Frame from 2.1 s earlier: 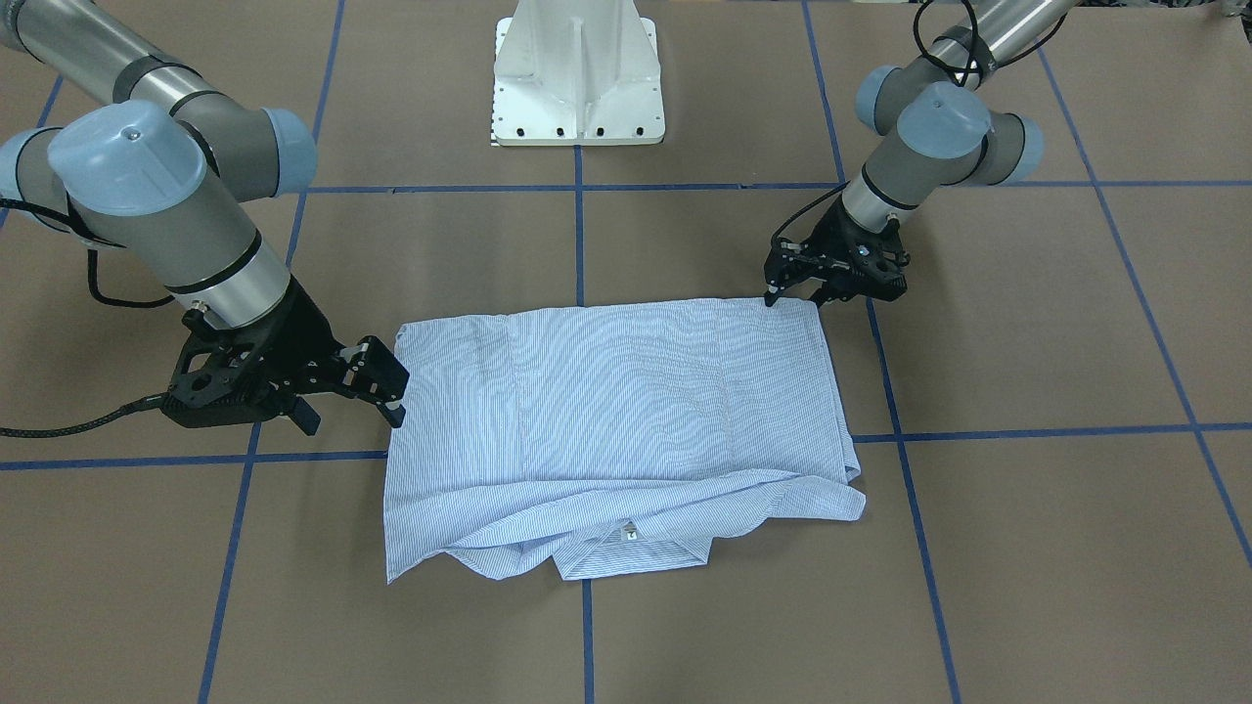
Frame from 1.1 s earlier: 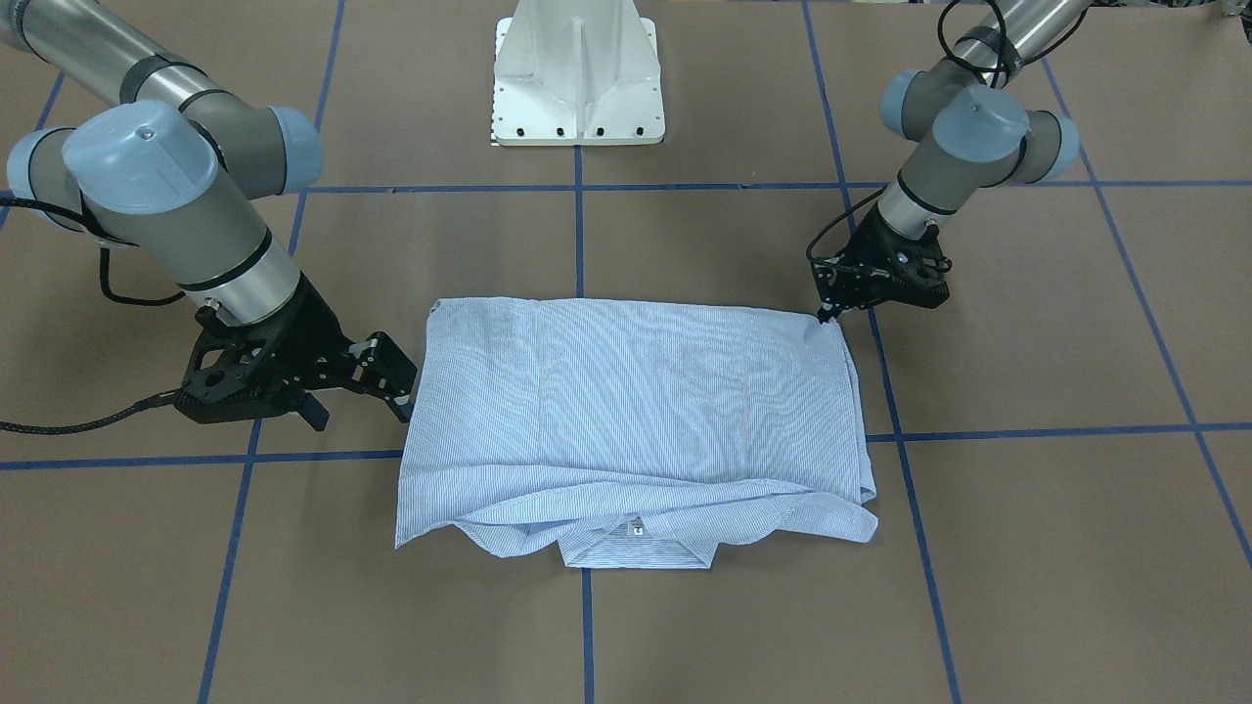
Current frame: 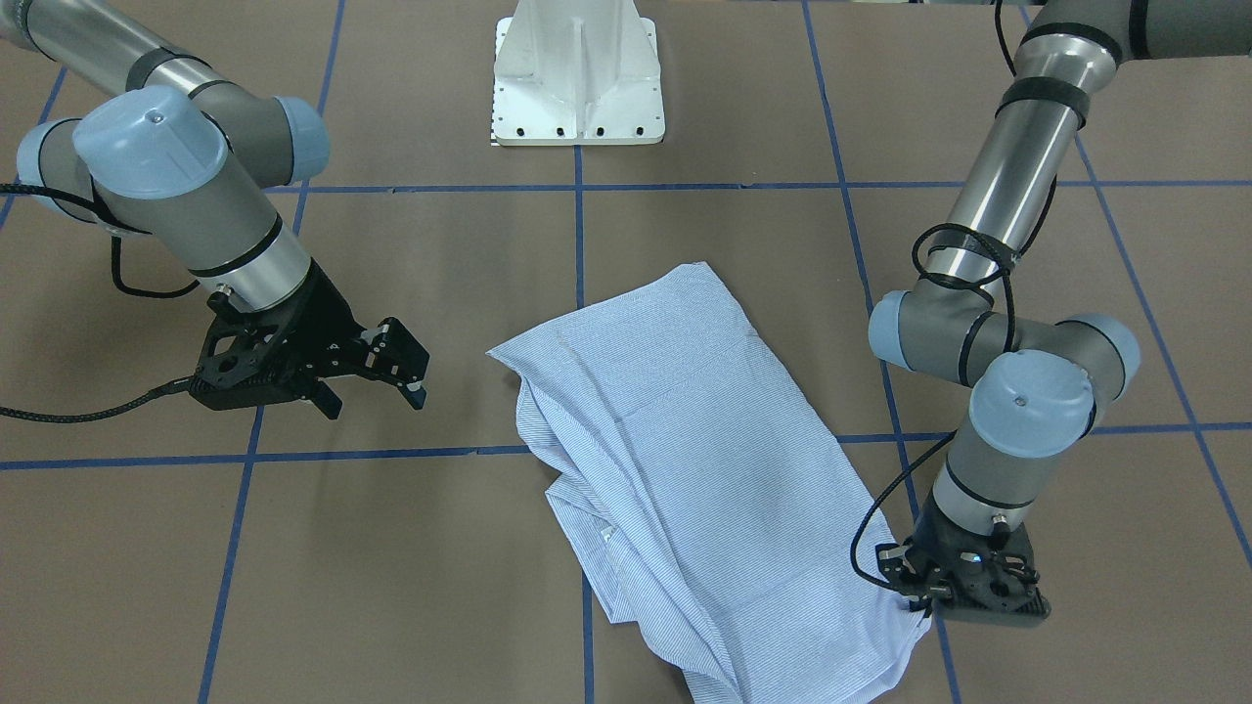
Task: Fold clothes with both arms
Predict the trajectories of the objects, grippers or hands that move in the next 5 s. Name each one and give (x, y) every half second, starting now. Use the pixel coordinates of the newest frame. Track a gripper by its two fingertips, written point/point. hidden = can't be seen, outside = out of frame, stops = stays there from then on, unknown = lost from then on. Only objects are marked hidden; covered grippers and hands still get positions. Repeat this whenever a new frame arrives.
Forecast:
robot's left gripper: (918, 603)/(918, 603) (920, 576)/(867, 564) (950, 476)/(872, 459) (890, 414)/(818, 399) (867, 399)/(798, 385) (864, 398)/(795, 384) (864, 398)/(795, 384) (865, 398)/(795, 384) (854, 386)/(786, 375) (810, 306)/(752, 303) (768, 278)/(717, 283)
robot's right gripper: (419, 405)/(342, 414) (459, 385)/(384, 392) (562, 323)/(493, 317) (595, 320)/(538, 304) (589, 344)/(545, 327) (580, 345)/(539, 329) (577, 349)/(537, 333) (564, 346)/(559, 344) (570, 335)/(569, 334) stops

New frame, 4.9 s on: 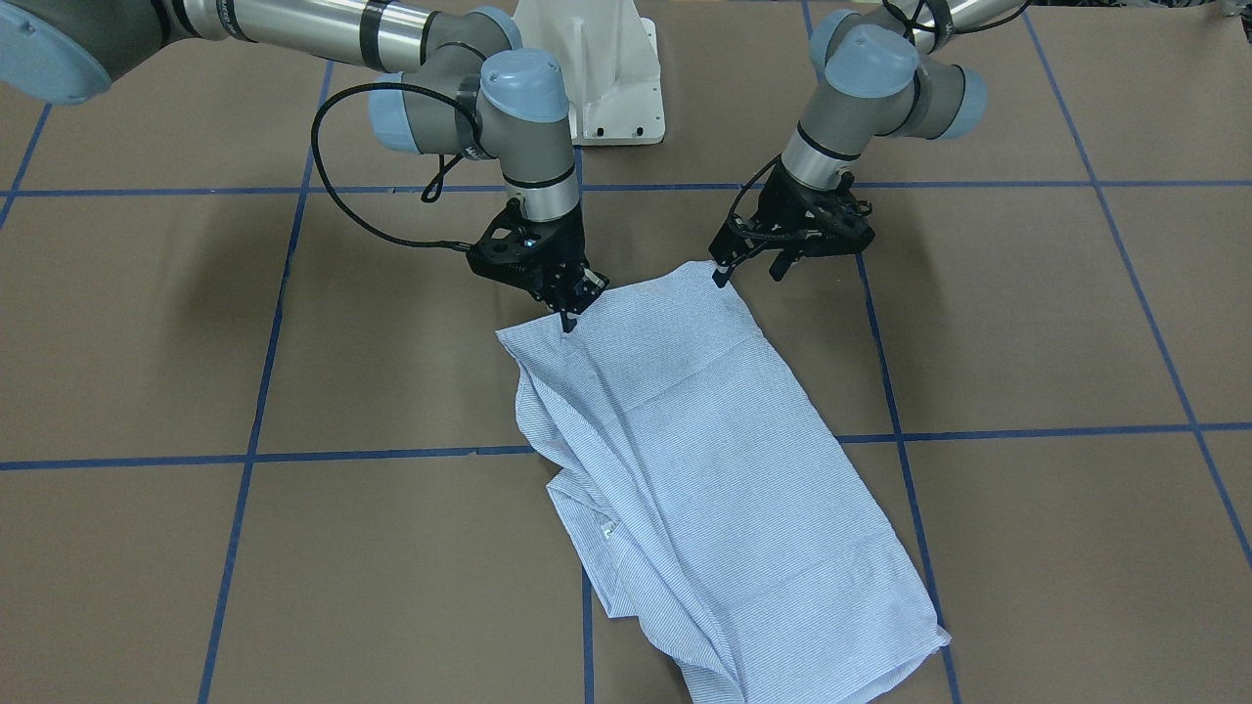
light blue striped shirt: (712, 489) (712, 489) (712, 489) (712, 489) (712, 489) (712, 489) (712, 489) (712, 489) (711, 486) (684, 456) (632, 398)
robot's left gripper: (771, 279)/(719, 284) (742, 272)/(693, 278) (712, 282)/(696, 285) (701, 280)/(700, 280) (698, 276)/(698, 276) (698, 275)/(697, 275) (698, 275)/(698, 275) (698, 275)/(697, 275) (697, 274)/(696, 274) (688, 261)/(687, 261) (665, 213)/(664, 213)
robot's right gripper: (567, 330)/(566, 329) (581, 338)/(542, 325) (587, 337)/(529, 319) (586, 330)/(529, 312) (586, 327)/(538, 310) (582, 330)/(541, 315) (581, 333)/(543, 319) (578, 333)/(553, 323) (570, 327)/(569, 327) (546, 306)/(545, 305) (522, 207)/(521, 207)

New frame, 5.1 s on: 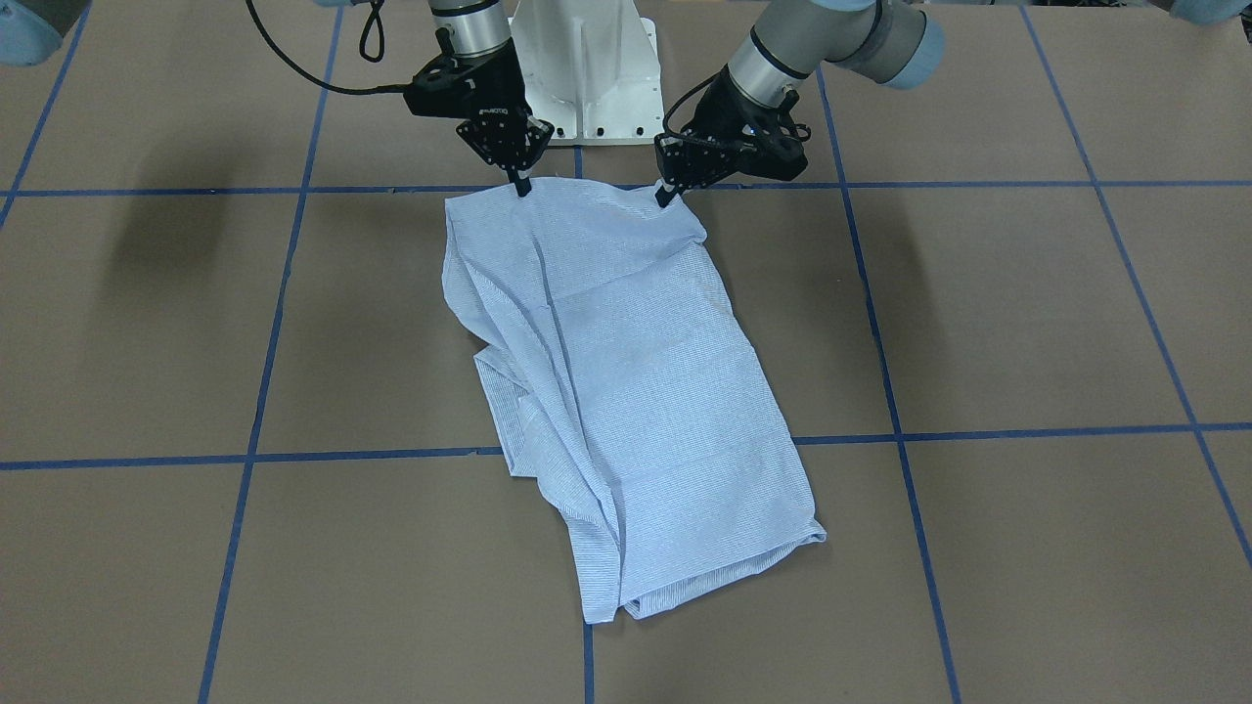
light blue striped shirt: (624, 389) (603, 336) (617, 360) (635, 392) (647, 418) (652, 435) (654, 448) stops
robot's left gripper: (662, 204)/(661, 204) (650, 138)/(649, 138) (675, 163)/(674, 163) (709, 260)/(708, 260) (756, 357)/(755, 357) (745, 422)/(744, 422) (767, 480)/(766, 480) (793, 500)/(755, 501) (845, 404)/(771, 396) (954, 258)/(874, 238) (1131, 210)/(1045, 184)
robot's right gripper: (523, 196)/(522, 196) (513, 141)/(512, 141) (536, 180)/(535, 180) (573, 281)/(572, 281) (586, 380)/(585, 379) (603, 432)/(602, 432) (591, 467)/(590, 466) (610, 487)/(570, 479) (600, 476)/(513, 463) (355, 428)/(257, 432) (20, 370)/outside

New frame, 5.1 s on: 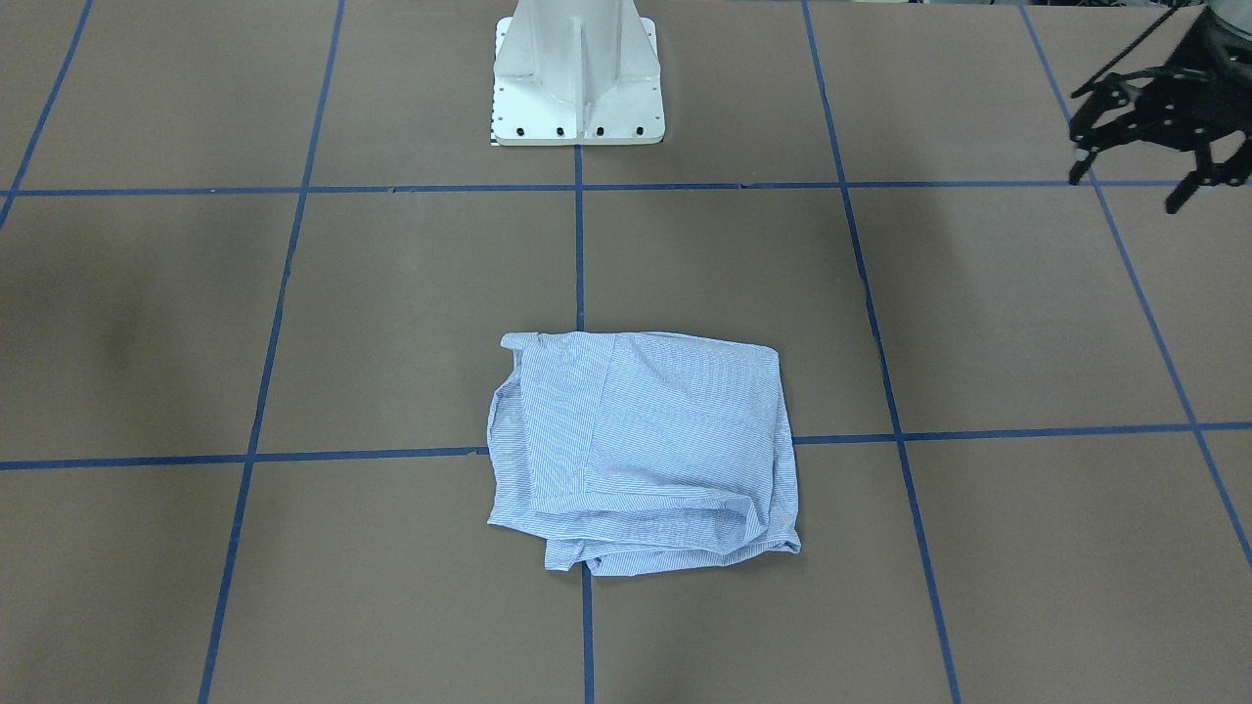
robot's left gripper: (1163, 211)/(1074, 184) outside/(1218, 193) outside outside outside outside outside outside stops

